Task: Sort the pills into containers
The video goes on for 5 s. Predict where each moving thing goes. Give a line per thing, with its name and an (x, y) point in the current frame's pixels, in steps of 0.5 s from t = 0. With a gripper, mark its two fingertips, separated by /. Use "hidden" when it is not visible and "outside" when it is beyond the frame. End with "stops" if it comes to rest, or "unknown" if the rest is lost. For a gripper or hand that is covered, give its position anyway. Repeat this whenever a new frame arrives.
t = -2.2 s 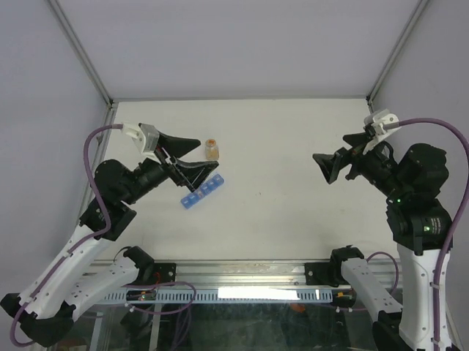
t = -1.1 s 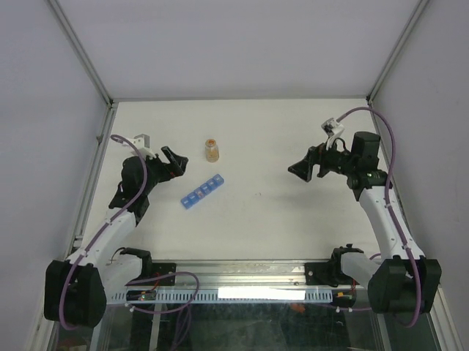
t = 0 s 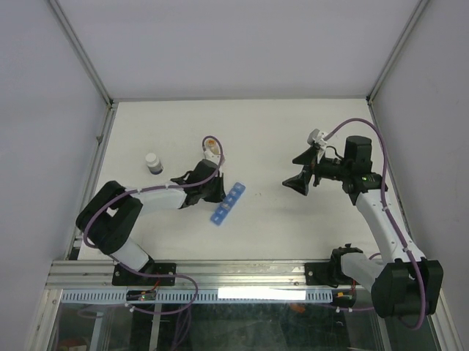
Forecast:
blue pill organizer: (228, 204) (270, 215) (270, 215) (270, 215) (270, 215) (270, 215) (270, 215) (271, 216) (272, 217) stops
robot's left gripper: (224, 197)/(225, 197) (266, 200)/(268, 200) (238, 195)/(249, 208) (236, 210)/(243, 232) (248, 215)/(254, 236) (250, 217)/(255, 229) (252, 218)/(256, 228) stops
robot's right gripper: (283, 182)/(292, 161) (284, 195)/(289, 171) (284, 213)/(282, 185) (273, 227)/(263, 202) (267, 225)/(259, 203) (266, 228)/(258, 207) (264, 230)/(256, 210) (262, 228)/(256, 213) (261, 225)/(257, 215) (262, 227)/(258, 216) (262, 218)/(259, 204)

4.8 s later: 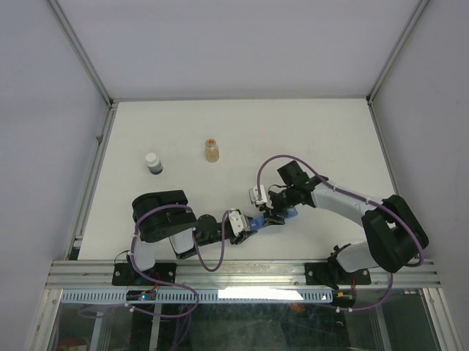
clear bottle of yellow pills: (212, 151) (212, 151) (212, 151) (212, 151) (212, 151) (212, 151) (212, 151) (212, 151) (219, 155) (239, 168) (257, 180)
robot's left gripper: (253, 221)/(257, 231) (254, 221)/(257, 231) (254, 221)/(258, 231) (257, 220)/(260, 230) (256, 202)/(265, 223) (234, 175)/(250, 189) (201, 143)/(225, 144) (200, 143)/(222, 144) (208, 150)/(218, 151) (228, 163)/(236, 164) (252, 178)/(258, 176)
robot's right gripper: (263, 224)/(259, 211) (259, 207)/(259, 198) (258, 211)/(258, 204) (261, 200)/(262, 188) (272, 186)/(277, 173) (273, 185)/(278, 172) (274, 185)/(278, 171) (274, 185)/(278, 171) (274, 185)/(278, 171) (270, 191)/(272, 175) (268, 195)/(268, 171)

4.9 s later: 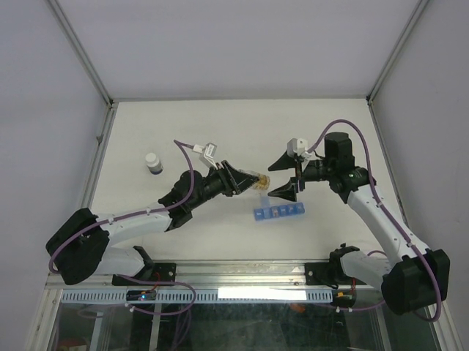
clear bottle of yellow pills: (256, 180) (260, 181) (263, 180) (264, 182) (265, 184) (266, 187) (266, 188) (269, 188) (276, 189) (281, 189) (279, 195)
clear bottle cap with orange centre: hidden hidden hidden hidden hidden hidden hidden (259, 184) (263, 186) (269, 186) (267, 192)
robot's left gripper: (252, 178)/(258, 177) (257, 179)/(264, 176) (259, 180)/(265, 177) (257, 179)/(268, 176) (256, 180)/(263, 179) (259, 182)/(266, 181) (260, 183)/(267, 182) (255, 180)/(268, 179) (230, 176)/(240, 185) (232, 187)/(241, 215) (255, 185)/(260, 216)
robot's right gripper: (268, 193)/(268, 169) (260, 198)/(261, 174) (258, 190)/(259, 175) (258, 193)/(259, 178) (259, 195)/(260, 181) (259, 199)/(261, 179) (259, 198)/(259, 183) (261, 201)/(261, 187) (270, 201)/(270, 187) (275, 200)/(274, 186) (274, 207)/(272, 192)

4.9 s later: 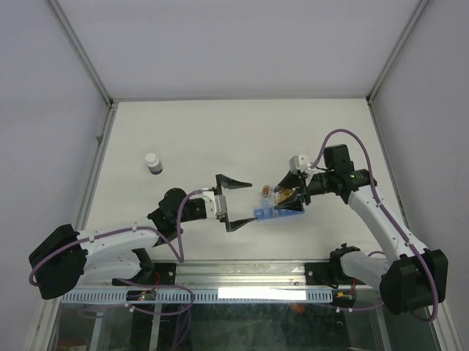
robot's left gripper: (252, 186)/(258, 217) (265, 188)/(267, 209) (268, 190)/(270, 207) (267, 190)/(268, 204) (267, 192)/(268, 205) (268, 193)/(268, 205) (267, 191)/(270, 200) (263, 190)/(268, 192) (249, 187)/(262, 196) (248, 183)/(257, 211) (262, 182)/(266, 204)

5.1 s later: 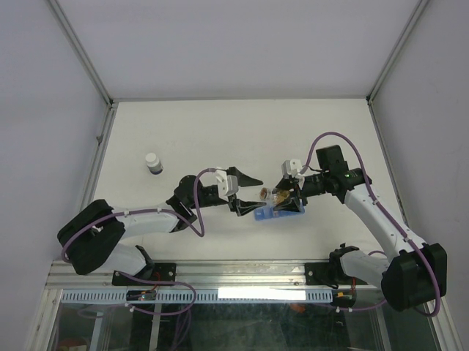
robot's left gripper: (263, 184)/(266, 202) (266, 187)/(268, 198) (267, 187)/(269, 196) (264, 188)/(269, 193) (251, 187)/(263, 203) (252, 184)/(260, 211) (261, 184)/(266, 207) (265, 183)/(268, 200) (266, 188)/(268, 198) (267, 190)/(272, 196) (258, 184)/(271, 199)

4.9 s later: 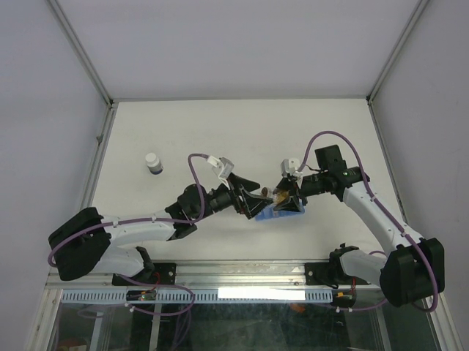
clear bottle cap with orange centre: (266, 192) (265, 193) (265, 193) (265, 193) (265, 193) (266, 192) (266, 191) (257, 180) hidden hidden hidden
robot's left gripper: (260, 185)/(273, 199) (254, 184)/(264, 212) (260, 176)/(266, 204) (266, 180)/(270, 201) (268, 187)/(269, 197) (267, 187)/(270, 195) (263, 188)/(269, 190) (256, 179)/(262, 179) (232, 179)/(240, 178) (204, 189)/(213, 187) (200, 187)/(209, 185)

